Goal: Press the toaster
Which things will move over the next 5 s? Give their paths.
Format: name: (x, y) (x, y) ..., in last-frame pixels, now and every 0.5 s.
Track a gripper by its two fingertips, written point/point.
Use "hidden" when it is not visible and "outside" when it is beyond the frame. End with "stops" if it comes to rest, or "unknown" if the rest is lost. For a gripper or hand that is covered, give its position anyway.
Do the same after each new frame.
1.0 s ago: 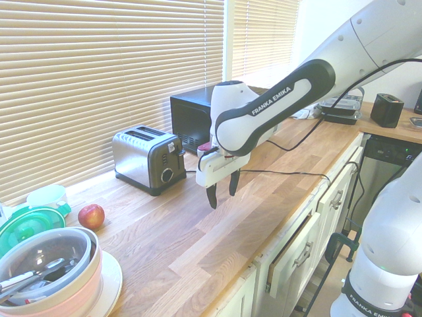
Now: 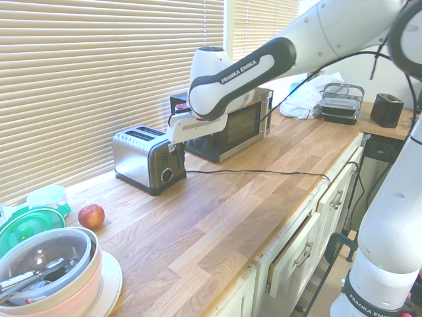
toaster lever: (181, 153) (181, 153) (181, 153) (181, 153) (181, 153) (181, 153) (181, 154) (182, 158) (182, 161) stops
white robot gripper with black fingers: (181, 167)/(202, 156) (173, 153)/(194, 143) (174, 151)/(194, 142) (174, 151)/(193, 143) (176, 151)/(188, 144) (179, 151)/(184, 147) (180, 153)/(182, 152) (180, 159)/(182, 157) (179, 163)/(181, 161) stops

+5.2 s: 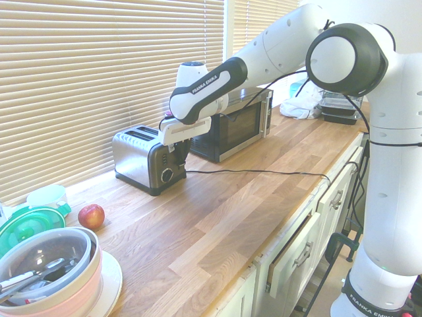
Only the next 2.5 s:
white robot gripper with black fingers: (180, 164)/(182, 163) (179, 169)/(181, 167) (179, 168)/(181, 166) (185, 164)/(187, 162) (191, 160)/(193, 158) (196, 156)/(198, 154)

